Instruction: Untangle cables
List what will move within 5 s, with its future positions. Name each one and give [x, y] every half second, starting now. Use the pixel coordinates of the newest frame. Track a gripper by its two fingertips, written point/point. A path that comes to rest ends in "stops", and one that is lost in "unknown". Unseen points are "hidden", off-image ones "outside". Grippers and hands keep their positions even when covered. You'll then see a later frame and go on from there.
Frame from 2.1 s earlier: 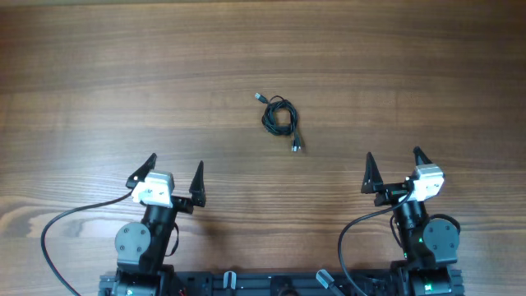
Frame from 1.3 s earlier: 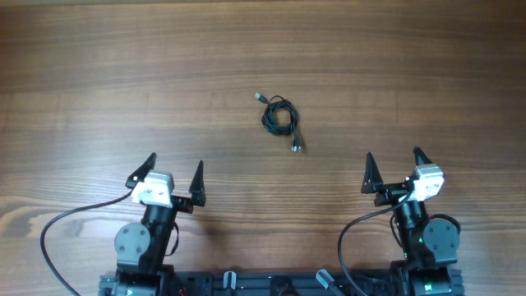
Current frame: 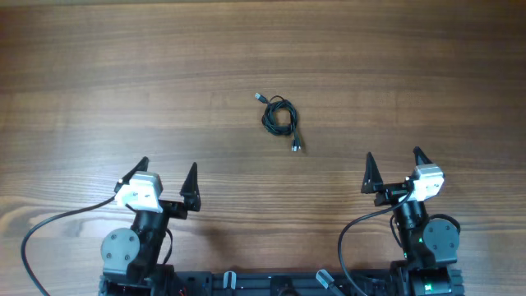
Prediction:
long black cable: [280, 118] [280, 118] [280, 118] [280, 118] [280, 118] [275, 134] [260, 150] [260, 150] [246, 111] [247, 107] [259, 115]
short black cable: [280, 120] [280, 120] [280, 120] [280, 120] [280, 120] [274, 136] [259, 153] [259, 153] [246, 113] [247, 110] [258, 117]
robot's left gripper: [149, 157]/[194, 163] [142, 154]/[188, 159] [152, 128]/[196, 128] [253, 114]/[286, 121] [258, 125]/[275, 116] [258, 128]/[258, 128] [224, 157]/[252, 146] [248, 159]/[249, 158] [225, 115]/[225, 115] [237, 121]/[237, 121] [241, 118]/[241, 118]
robot's right gripper: [369, 153]/[413, 148] [369, 153]/[413, 148] [369, 153]/[413, 148] [369, 153]/[413, 148] [369, 153]/[413, 148] [369, 153]/[413, 148] [369, 153]/[413, 148] [369, 153]/[413, 148] [363, 154]/[390, 153] [351, 148]/[368, 158] [307, 117]/[306, 136]

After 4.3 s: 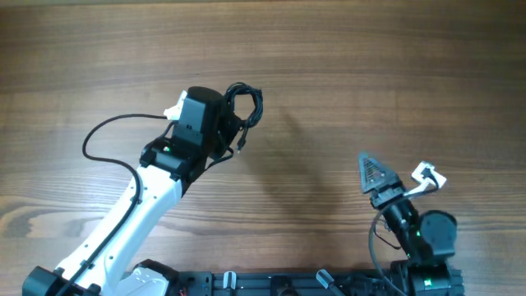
long black cable: [244, 106] [251, 109] [271, 122] [253, 103] [240, 95] [263, 107] [272, 108] [269, 108] [277, 116] [288, 126] [292, 128]
short black cable: [244, 109] [251, 112] [270, 125] [251, 105] [237, 97] [262, 109] [271, 111] [269, 110] [277, 117] [288, 126] [292, 128]
robot's left gripper: [235, 119]/[235, 119] [242, 119]/[242, 119] [258, 127]/[258, 127] [243, 109]/[243, 109] [228, 103]/[228, 103] [256, 120]/[256, 120] [265, 122]/[265, 122] [259, 117]/[259, 117] [270, 125]/[270, 125] [294, 139]/[294, 139] [276, 124]/[276, 124]
robot's right gripper: [361, 154]/[368, 162] [323, 119]/[328, 131] [295, 115]/[292, 130] [307, 130]/[307, 131] [299, 128]/[307, 137] [265, 136]/[279, 127] [270, 131]/[277, 126] [268, 140]/[268, 140] [282, 128]/[282, 128] [288, 122]/[289, 123] [311, 116]/[315, 123]

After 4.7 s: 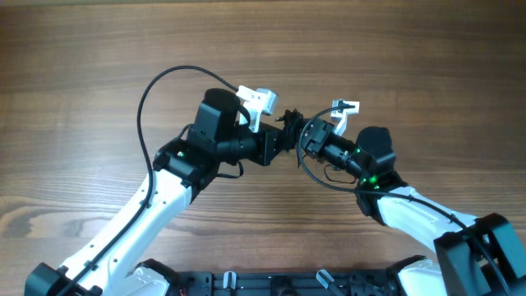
long black cable: [293, 130] [292, 127] [292, 124] [292, 124] [293, 125] [293, 127] [279, 114] [267, 108] [265, 108] stops
short black cable: [293, 130] [292, 126] [291, 123] [291, 123] [292, 124] [293, 126] [278, 114] [266, 108] [265, 107] stops
robot's left gripper: [293, 138]/[293, 138] [277, 123]/[277, 123] [284, 125]/[284, 125] [288, 126]/[288, 126] [284, 123]/[285, 123] [300, 136]/[300, 136] [273, 114]/[273, 114] [261, 108]/[261, 108] [261, 108]/[261, 108] [261, 108]/[261, 108] [257, 110]/[257, 110]
robot's right gripper: [287, 121]/[289, 125] [305, 137]/[306, 137] [296, 129]/[297, 130] [300, 118]/[303, 126] [291, 133]/[291, 134] [293, 126]/[295, 129] [298, 137]/[306, 130] [301, 145]/[327, 135] [308, 144]/[322, 135] [295, 137]/[295, 137] [303, 161]/[314, 136]

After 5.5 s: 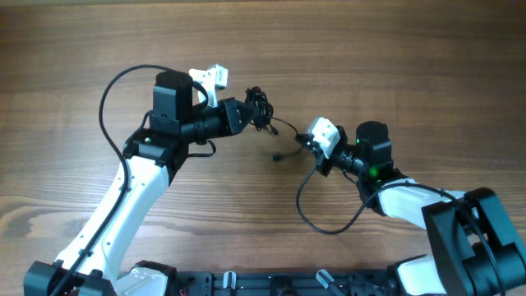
long black cable: [262, 111] [267, 116] [275, 120] [281, 121] [293, 130] [298, 137] [317, 144] [323, 146] [323, 146] [304, 132] [294, 127]
short black cable: [261, 109] [263, 114] [272, 121] [280, 121] [292, 129] [296, 135] [317, 141] [323, 145] [321, 148] [303, 132] [294, 126]
robot's left gripper: [257, 110]/[257, 110] [256, 114]/[256, 114] [265, 133]/[265, 133] [275, 123]/[275, 123] [293, 132]/[294, 132] [278, 114]/[278, 114] [314, 155]/[315, 159] [268, 115]/[296, 103] [306, 128]/[328, 121] [304, 115]/[305, 115] [289, 103]/[290, 103]
robot's right gripper: [297, 137]/[297, 137] [320, 120]/[320, 120] [320, 101]/[320, 101] [282, 127]/[282, 127] [278, 129]/[287, 119] [315, 128]/[337, 107] [310, 139]/[311, 138] [332, 119]/[332, 120] [322, 141]/[322, 142] [313, 142]/[315, 152] [312, 135]/[320, 131]

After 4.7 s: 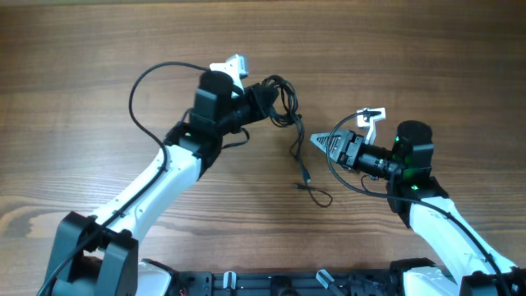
long black cable: [288, 120] [299, 133] [305, 135] [306, 134] [302, 135] [308, 163] [319, 160] [320, 131] [317, 132] [313, 142] [320, 153]
short black cable: [288, 118] [299, 133] [310, 138] [317, 139] [314, 140] [316, 168] [321, 162] [321, 136] [314, 130] [299, 131] [297, 136]
robot's left gripper: [278, 92]/[278, 92] [295, 107]/[296, 107] [294, 114]/[294, 114] [300, 127]/[300, 127] [284, 111]/[285, 111] [302, 148]/[302, 148] [305, 147]/[312, 154] [289, 132]/[314, 133] [296, 128]/[310, 124] [233, 90]/[240, 85] [181, 102]/[210, 80]
robot's right gripper: [312, 137]/[319, 144] [310, 141]/[317, 135] [330, 127]/[330, 127] [352, 117]/[356, 117] [337, 129]/[348, 129] [316, 161]/[323, 138] [322, 137]/[322, 137] [335, 112]/[336, 112] [335, 112]/[335, 113] [322, 132]/[323, 132] [340, 134]/[367, 144]

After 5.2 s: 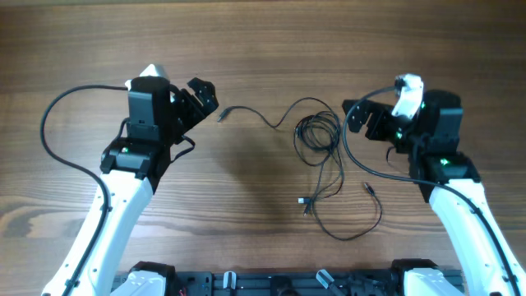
long black cable: [325, 157] [325, 157] [299, 139] [297, 142] [280, 140] [273, 133] [270, 131] [270, 131] [269, 130] [265, 126] [265, 126]
short black cable: [300, 136] [300, 136] [287, 127] [299, 119] [356, 109] [473, 127] [519, 134] stops
robot's left gripper: [183, 109]/[212, 86] [201, 117]/[231, 95] [227, 121]/[259, 105] [271, 135]/[295, 127] [194, 155]/[203, 148] [188, 155]/[204, 142] [188, 157]/[213, 135] [178, 133]/[207, 109] [170, 132]/[200, 107] [173, 138]/[203, 114] [219, 140]/[251, 125]
robot's right gripper: [344, 104]/[375, 109] [307, 112]/[318, 121] [287, 99]/[287, 100] [291, 100]/[291, 100] [431, 40]/[431, 40] outside [499, 90]/[512, 121] [274, 116]/[300, 118] [234, 125]/[251, 126] [250, 96]/[250, 96] [246, 97]/[246, 97]

